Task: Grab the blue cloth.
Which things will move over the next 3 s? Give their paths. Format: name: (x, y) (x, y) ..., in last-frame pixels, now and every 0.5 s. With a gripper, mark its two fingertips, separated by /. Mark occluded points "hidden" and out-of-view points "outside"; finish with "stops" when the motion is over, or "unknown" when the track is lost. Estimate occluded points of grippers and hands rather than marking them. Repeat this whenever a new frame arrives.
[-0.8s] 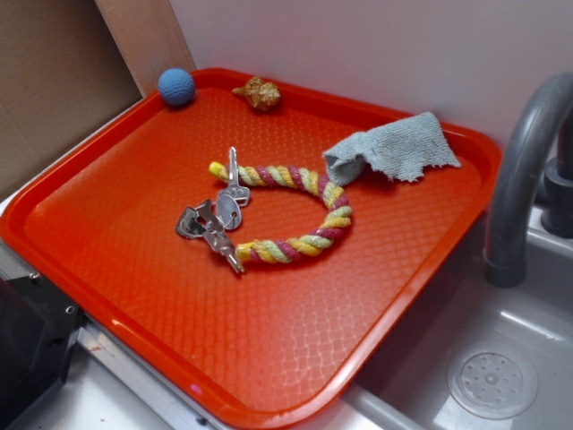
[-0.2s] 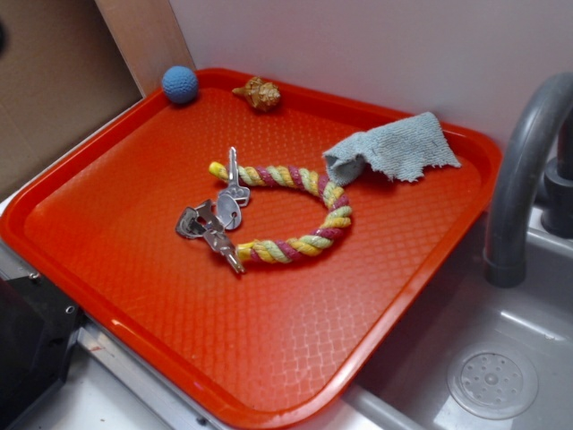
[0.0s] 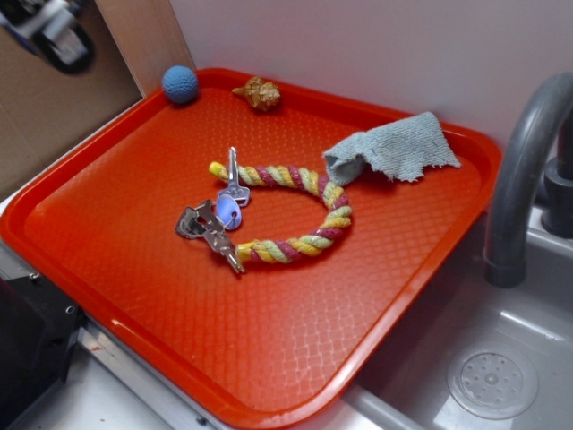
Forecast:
blue cloth: (392, 150) (392, 150) (392, 150) (392, 150) (389, 152) (360, 155) (343, 156)
multicolored twisted rope: (286, 212) (286, 212) (286, 212) (286, 212) (286, 212) (281, 218) (278, 221)
robot's right gripper: (68, 44)/(96, 56) (106, 58)/(132, 72) (222, 63)/(269, 84) (365, 82)/(416, 115) (384, 135)/(428, 176) (373, 160)/(399, 185) (331, 146)/(346, 157)

